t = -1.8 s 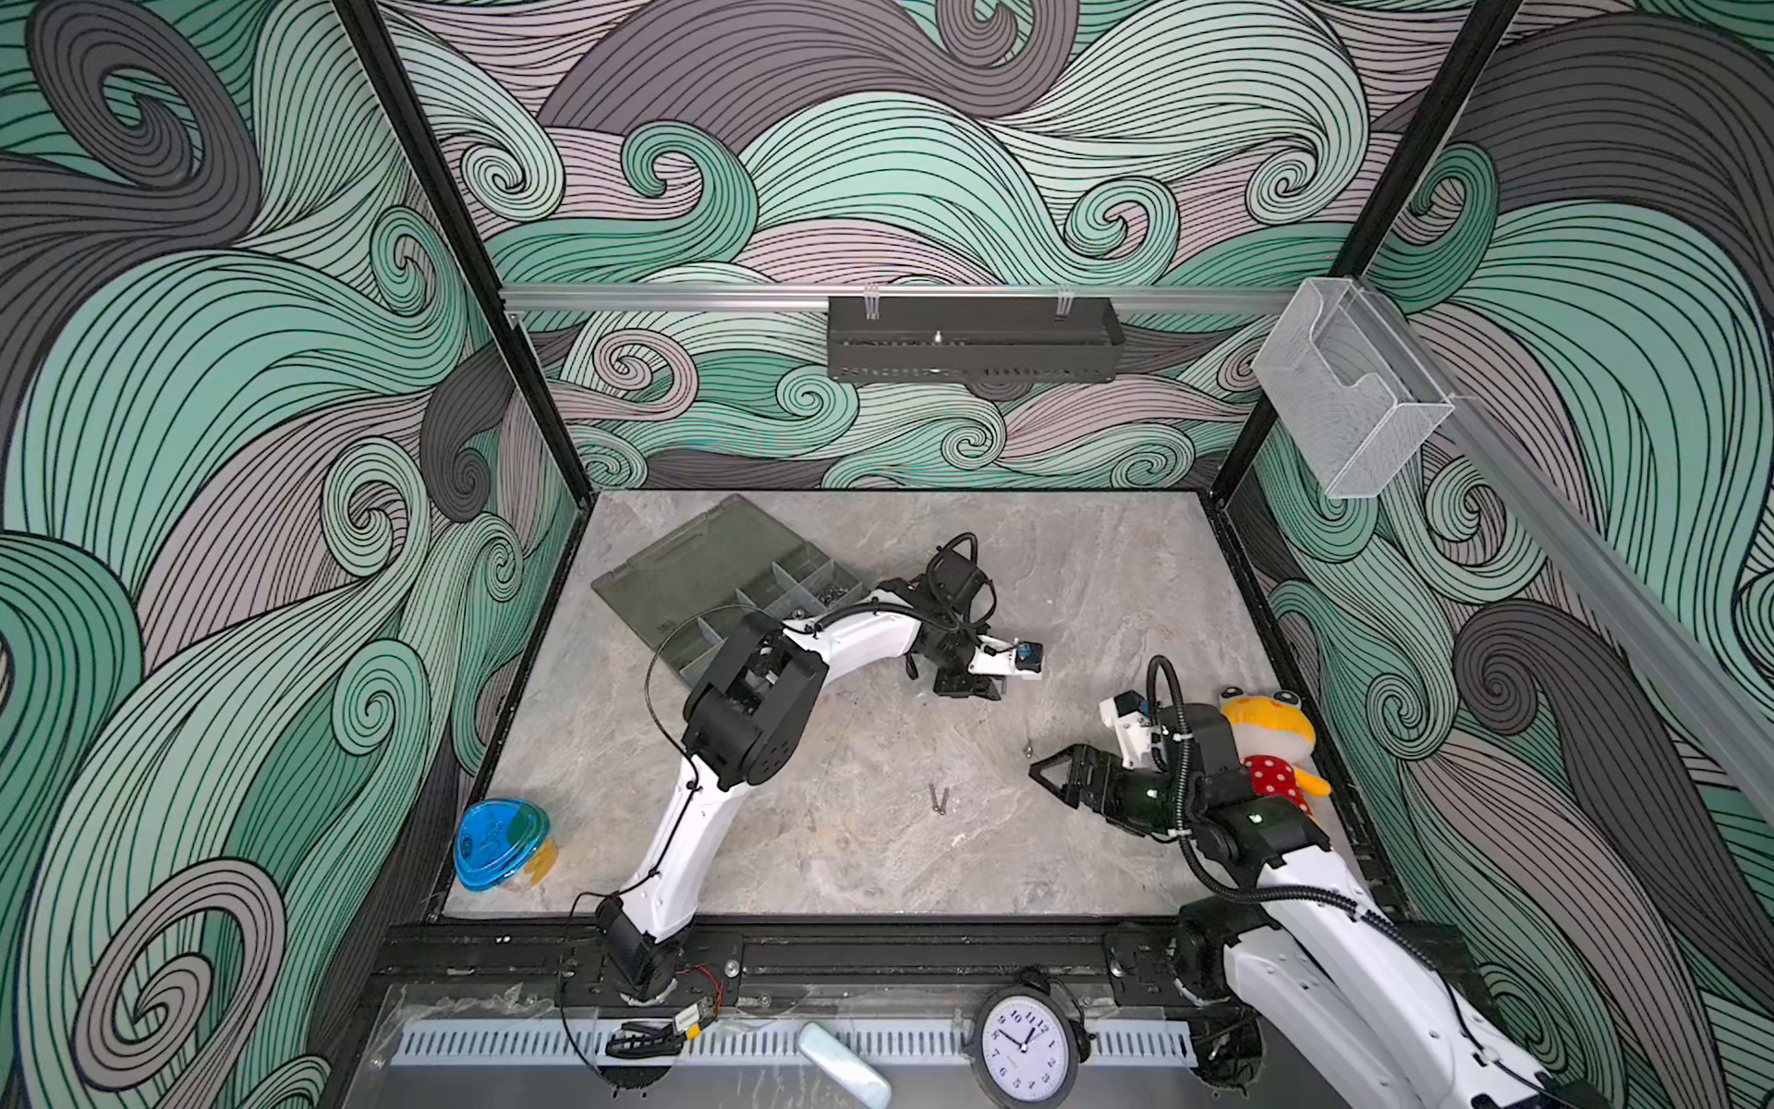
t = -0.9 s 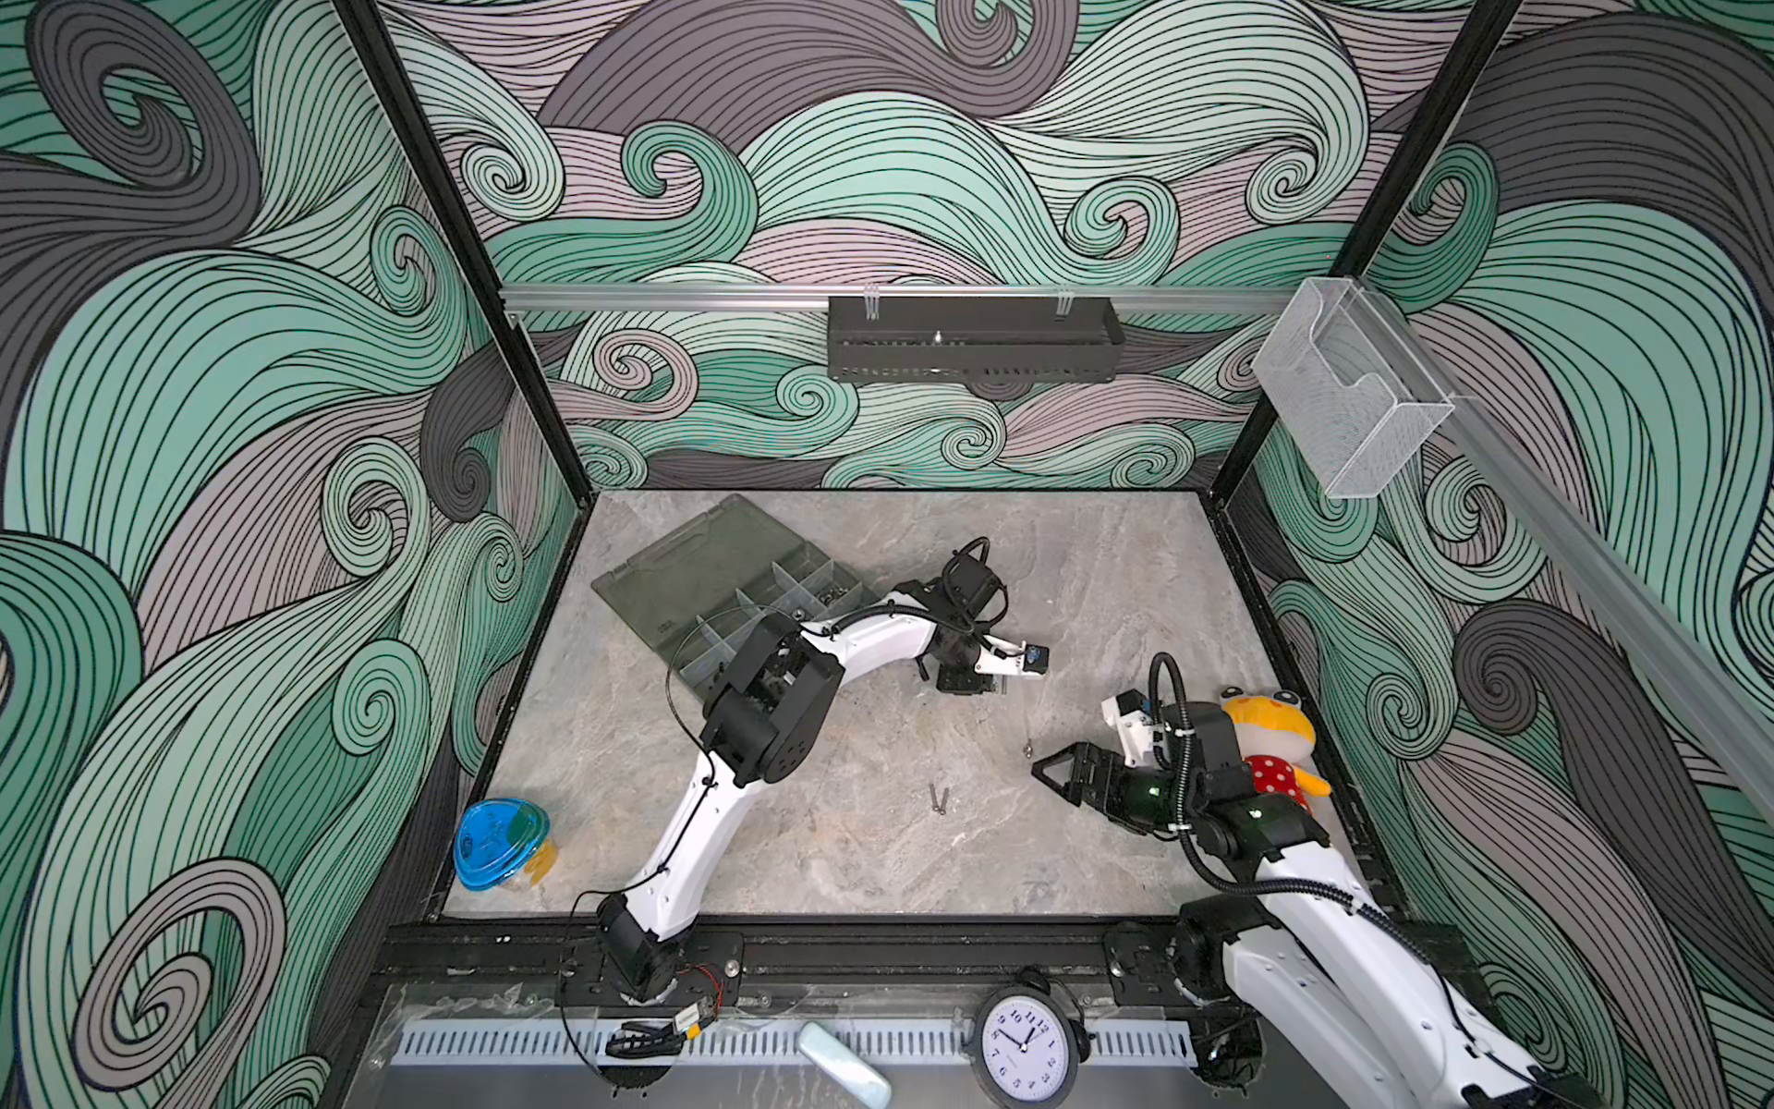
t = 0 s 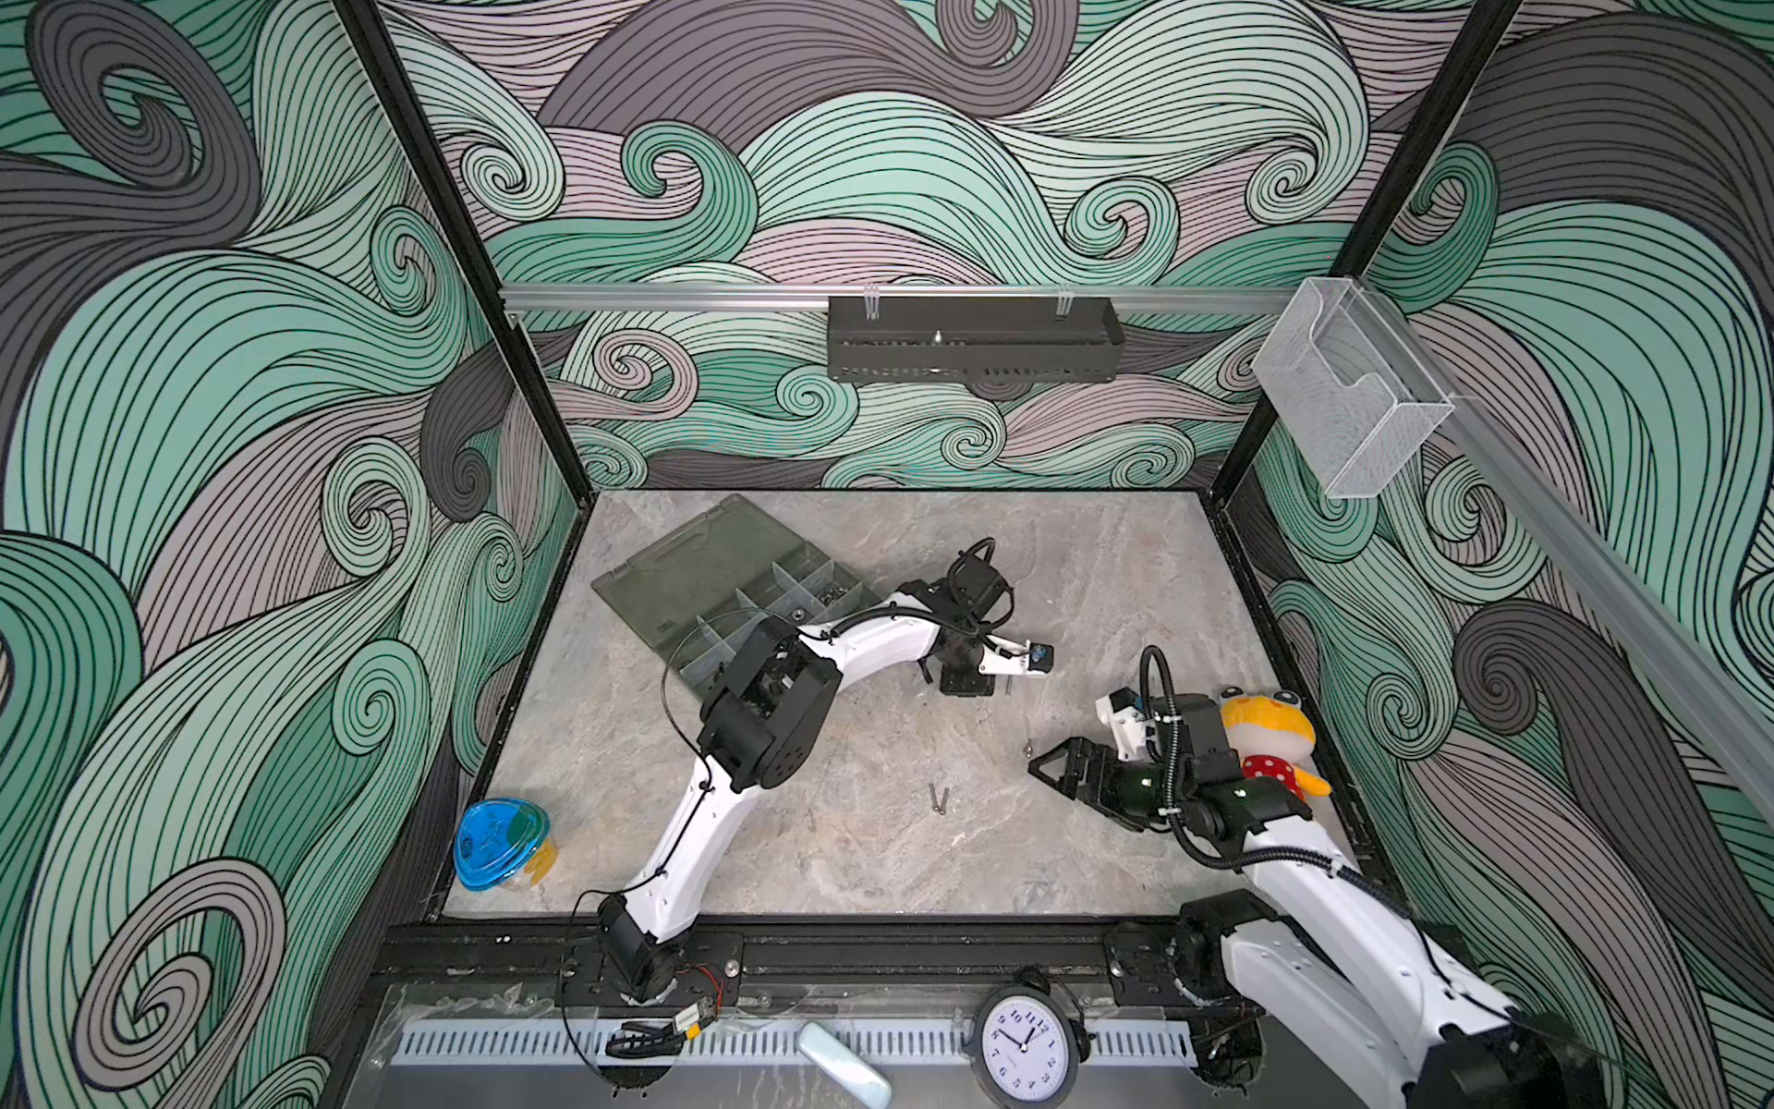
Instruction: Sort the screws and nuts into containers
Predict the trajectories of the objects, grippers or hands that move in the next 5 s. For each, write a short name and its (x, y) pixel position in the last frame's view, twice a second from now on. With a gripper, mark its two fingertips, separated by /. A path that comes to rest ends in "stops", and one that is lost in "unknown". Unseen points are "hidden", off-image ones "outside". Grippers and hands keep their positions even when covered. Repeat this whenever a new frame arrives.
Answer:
robot's left gripper: (989, 679)/(989, 680) (884, 576)/(884, 577) (829, 571)/(834, 575) (823, 574)/(837, 587) (866, 674)/(880, 743) (873, 675)/(882, 748) (872, 675)/(881, 748) (872, 674)/(880, 747) (831, 644)/(856, 710) (748, 588)/(804, 625) (730, 582)/(793, 602)
robot's right gripper: (1031, 767)/(1076, 792) (974, 684)/(1019, 698) (952, 683)/(997, 697) (1006, 705)/(1063, 720) (1024, 748)/(1062, 754) (1029, 750)/(1053, 753) (1022, 742)/(1038, 744) (1024, 747)/(1033, 748) (1024, 746)/(1027, 746) (920, 616)/(922, 616) (858, 569)/(860, 569)

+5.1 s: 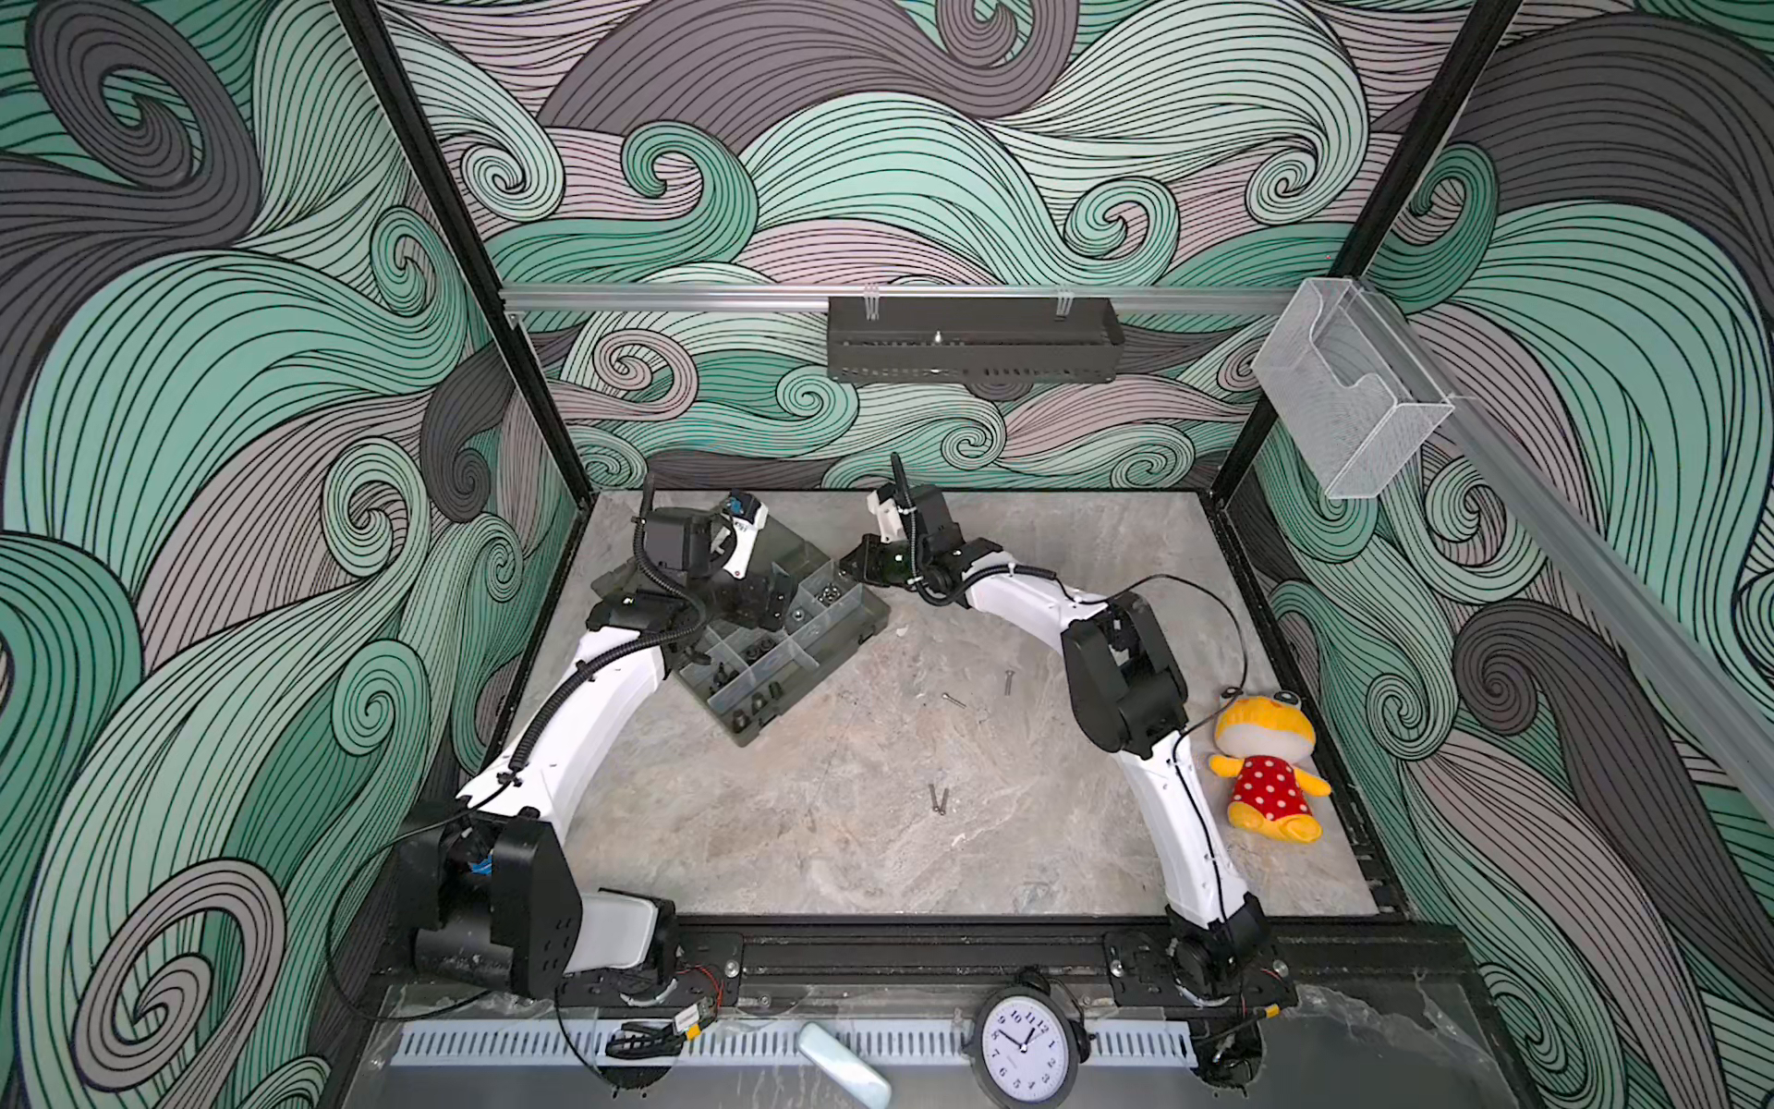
robot's left gripper: (736, 567)/(796, 586) (761, 575)/(815, 596) (844, 608)/(870, 625) (920, 671)/(939, 674) (929, 689)/(951, 681) (944, 695)/(961, 685) (952, 707)/(968, 698) (953, 697)/(960, 694) (931, 680)/(931, 680) (805, 616)/(806, 616) (686, 643)/(687, 643)
robot's right gripper: (842, 561)/(843, 561) (826, 567)/(846, 571) (925, 625)/(977, 628) (1028, 742)/(1084, 738) (1031, 779)/(1086, 777) (1031, 783)/(1087, 780) (1032, 783)/(1087, 780) (1032, 785)/(1088, 782) (1019, 777)/(1074, 774) (924, 727)/(972, 713) (898, 747)/(945, 729)

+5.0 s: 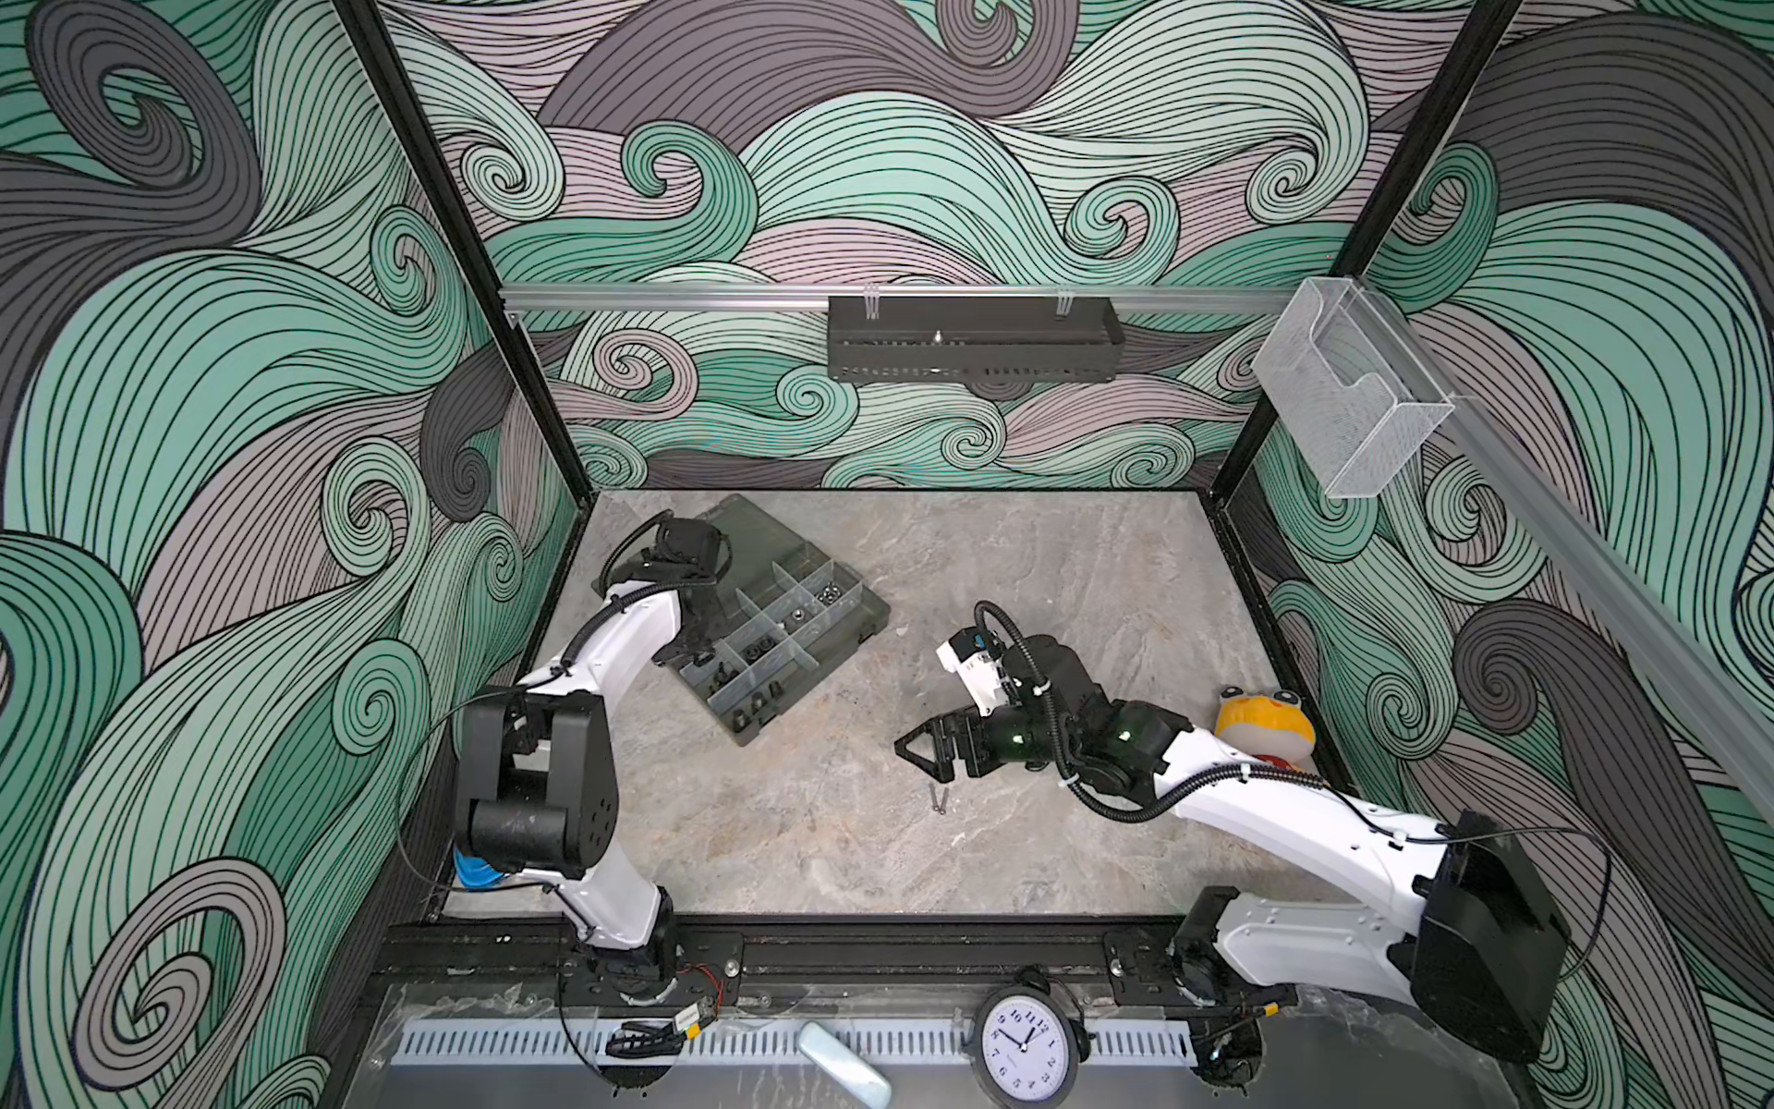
robot's left gripper: (688, 642)/(688, 642) (685, 654)/(691, 652) (736, 638)/(747, 637) (886, 752)/(901, 754) (931, 782)/(947, 783) (926, 798)/(942, 798) (926, 799)/(936, 800) (914, 758)/(914, 758) (735, 636)/(736, 636) (684, 654)/(684, 653) (713, 640)/(725, 636)
robot's right gripper: (897, 748)/(944, 729) (907, 753)/(955, 734) (923, 763)/(973, 746) (985, 800)/(1040, 796) (998, 815)/(1052, 806) (999, 820)/(1053, 809) (1000, 817)/(1054, 808) (996, 817)/(1050, 807) (917, 756)/(964, 739) (925, 769)/(972, 752) (931, 768)/(979, 753)

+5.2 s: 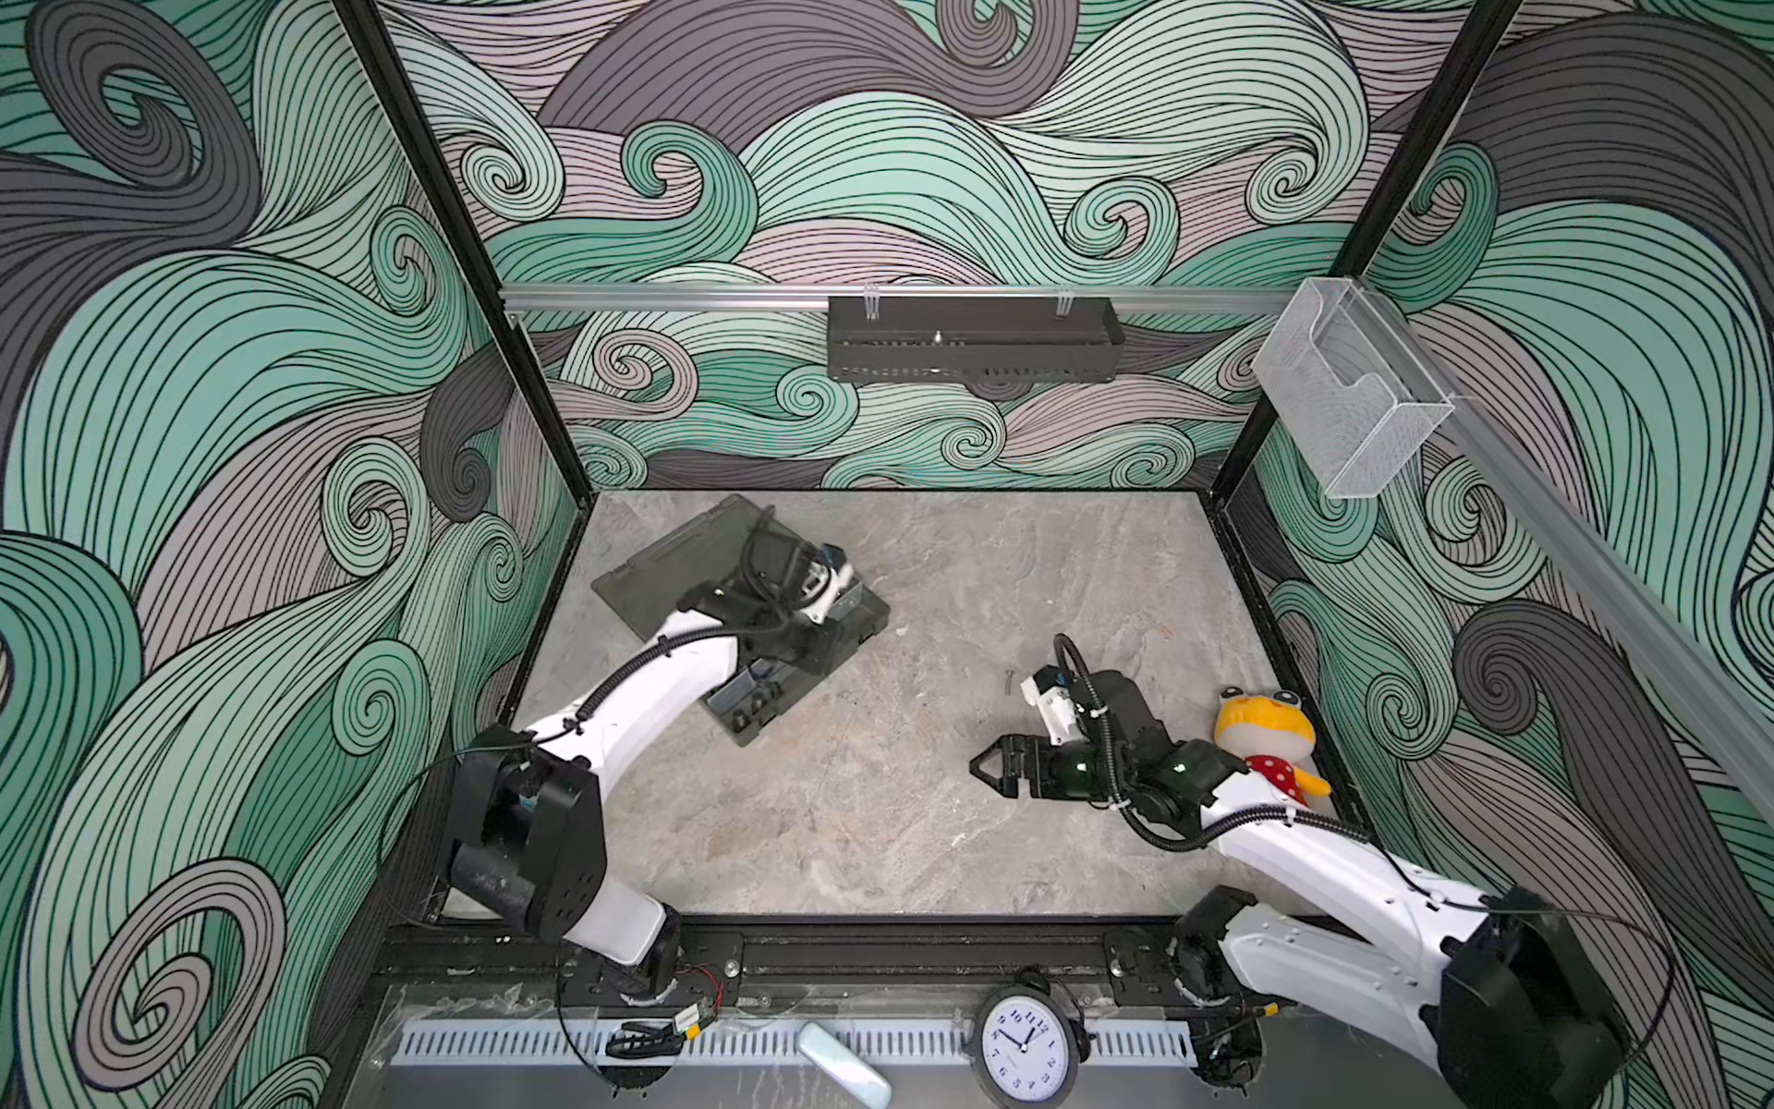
robot's left gripper: (825, 645)/(839, 650) (951, 696)/(953, 713) (976, 729)/(975, 747) (973, 716)/(976, 733) (982, 711)/(985, 725) (950, 698)/(951, 700) (772, 620)/(774, 621) (701, 635)/(703, 635) (693, 637)/(703, 639) (945, 606)/(956, 615) (979, 684)/(993, 690)
robot's right gripper: (971, 767)/(1023, 772) (1028, 798)/(1079, 828) (1029, 802)/(1080, 831) (1029, 803)/(1080, 830) (1030, 802)/(1080, 829) (1025, 778)/(1076, 802) (951, 725)/(999, 731) (949, 739)/(997, 745) (959, 740)/(1007, 746) (1025, 727)/(1073, 750) (1044, 751)/(1091, 779)

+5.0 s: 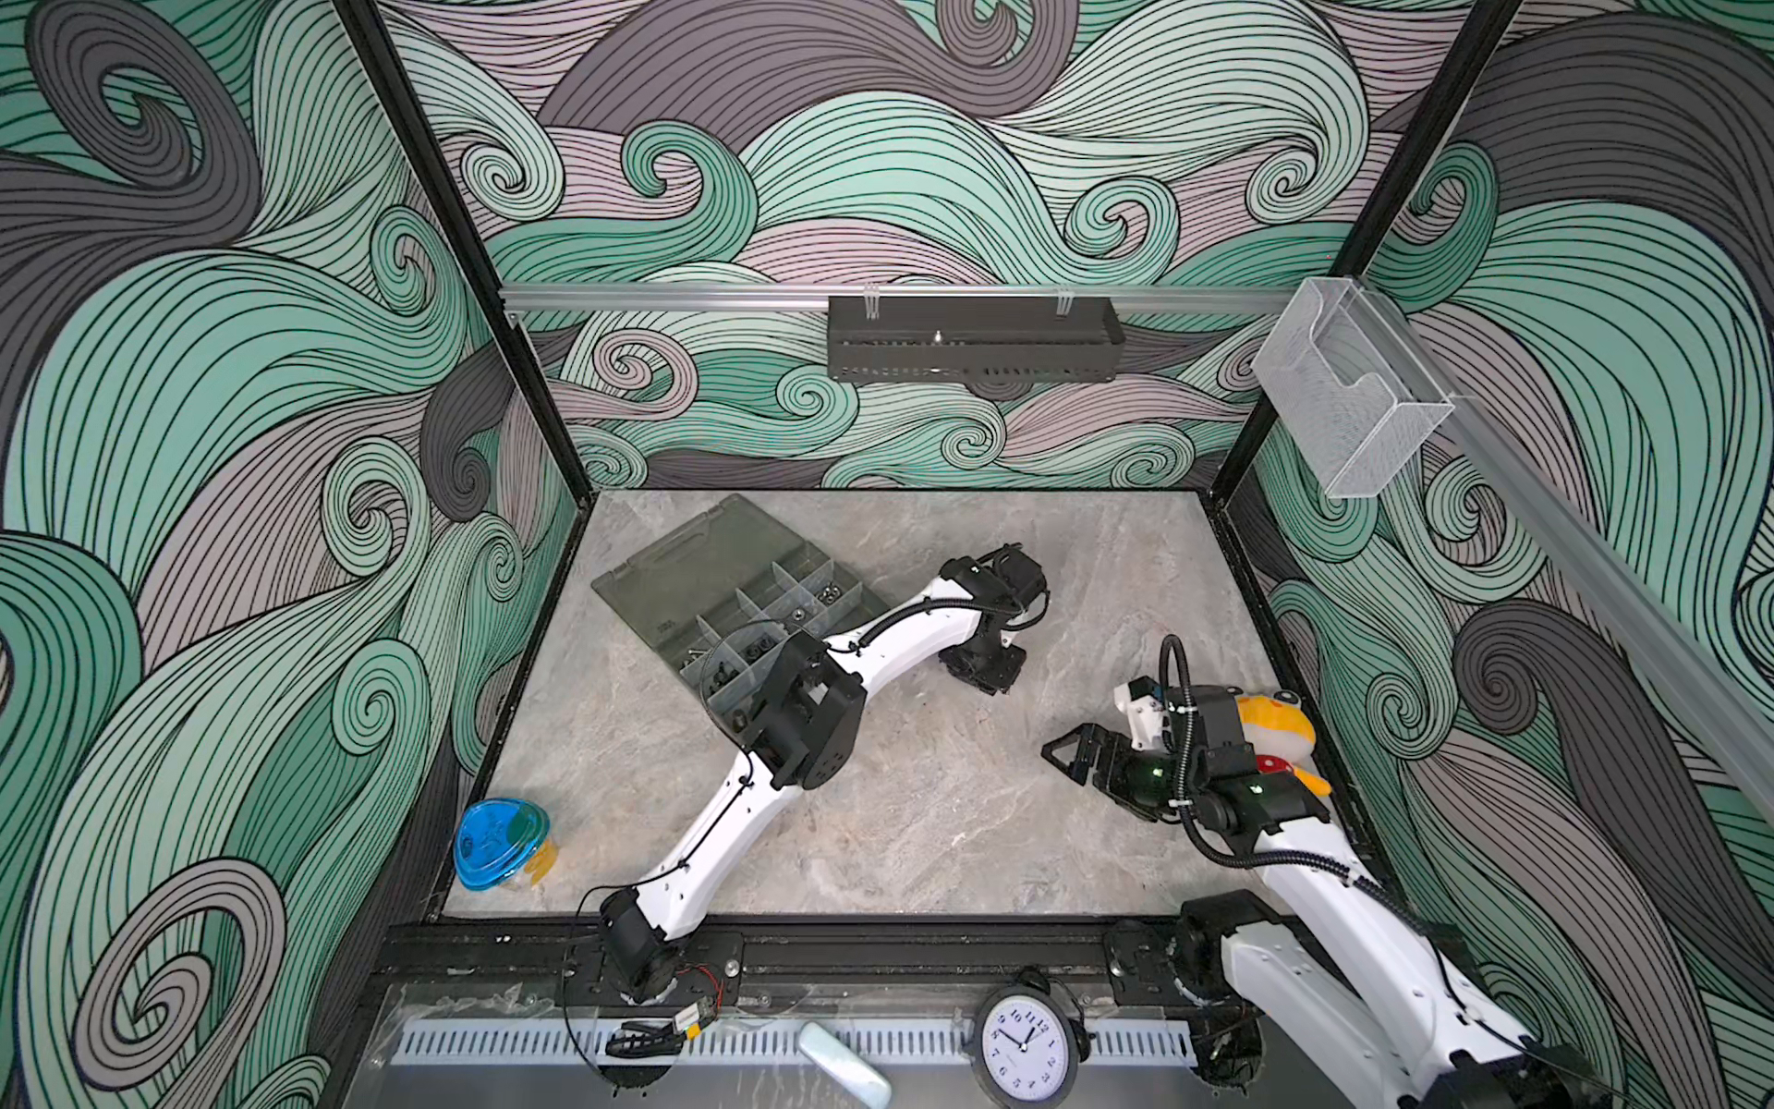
robot's left gripper: (979, 684)/(993, 690) (1002, 677)/(1019, 683) (1000, 688)/(1018, 690) (975, 692)/(985, 695) (973, 678)/(989, 682) (970, 673)/(973, 673) (893, 600)/(894, 600) (697, 631)/(699, 631) (681, 643)/(694, 641) (634, 636)/(704, 622) (604, 700)/(674, 680)
robot's right gripper: (1044, 751)/(1091, 779) (1044, 751)/(1091, 778) (1042, 750)/(1086, 775) (1039, 738)/(1081, 762) (1039, 739)/(1081, 764) (1039, 739)/(1081, 764) (1021, 738)/(1065, 759) (928, 729)/(971, 735) (936, 729)/(982, 734) (1023, 675)/(1077, 685) (1082, 660)/(1153, 662)

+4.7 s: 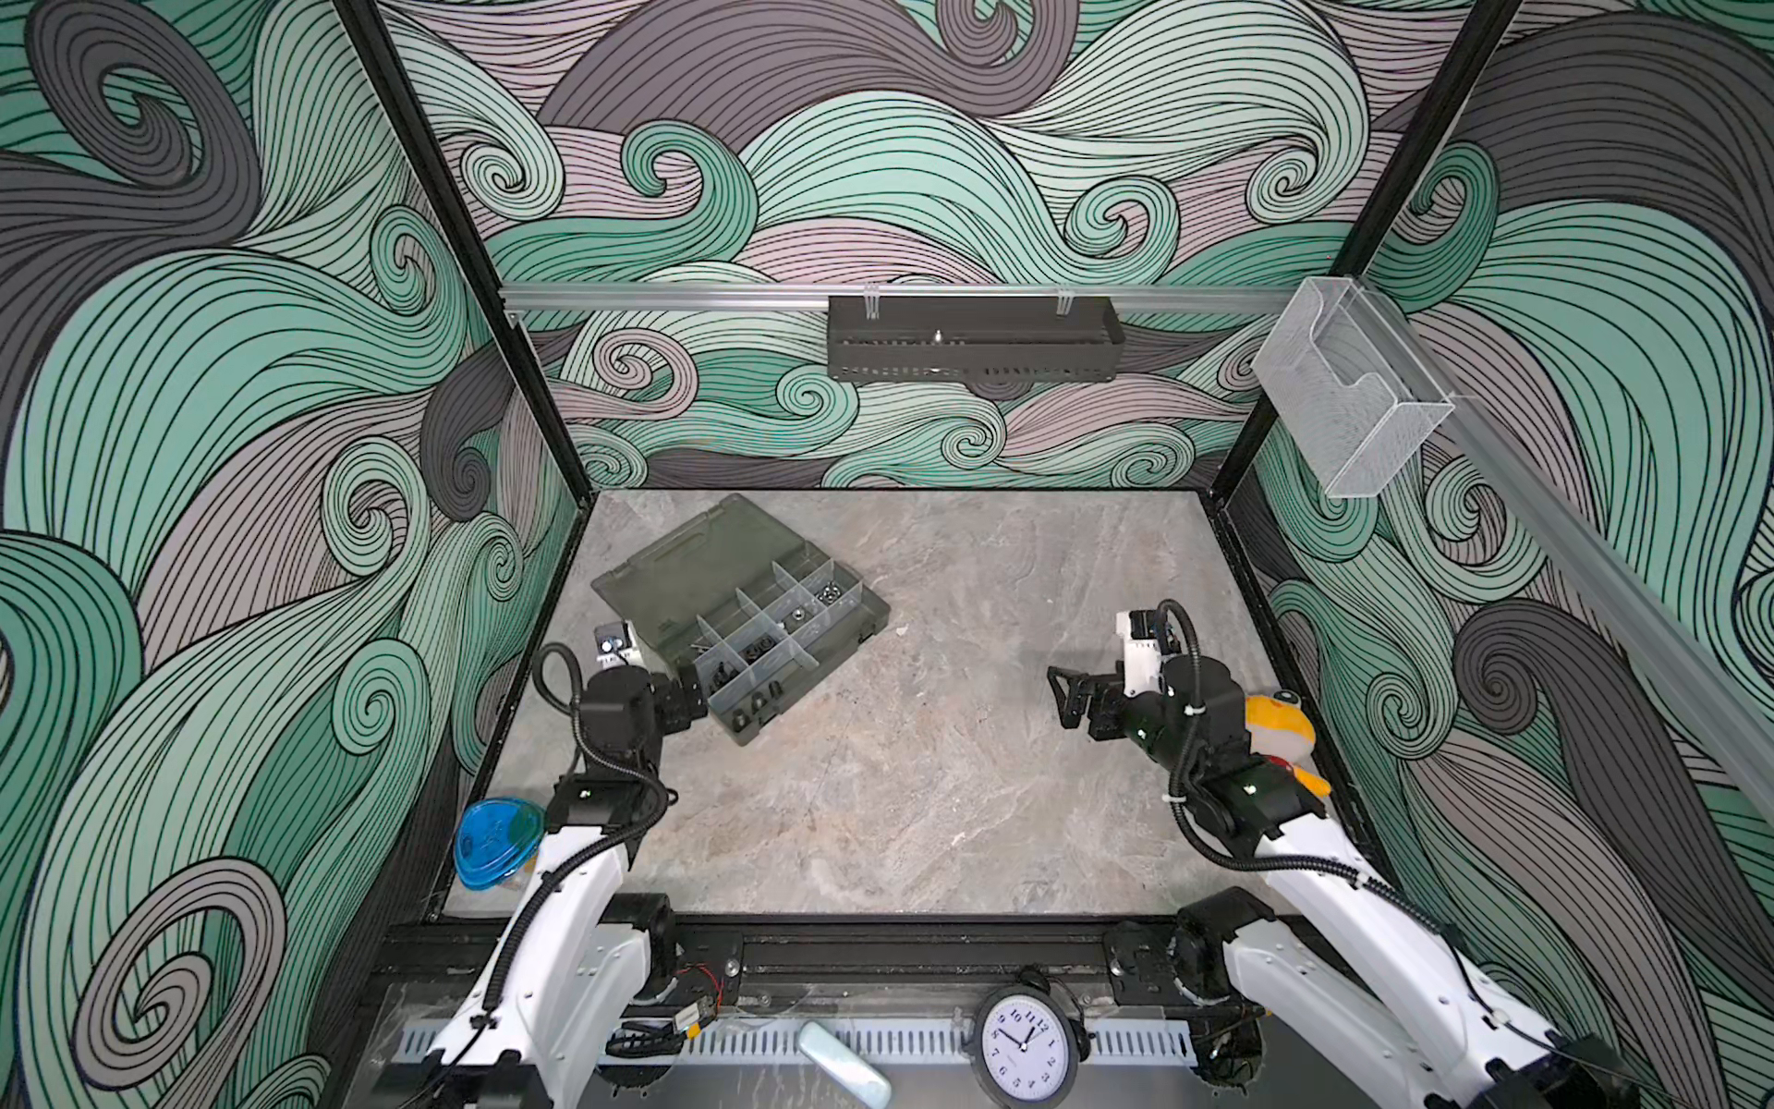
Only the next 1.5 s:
robot's left gripper: (611, 685)/(683, 666) (614, 697)/(684, 680) (629, 662)/(695, 649) (638, 652)/(700, 639)
robot's right gripper: (1051, 671)/(1115, 666) (1098, 649)/(1171, 653) (1095, 652)/(1164, 652) (1104, 623)/(1172, 627)

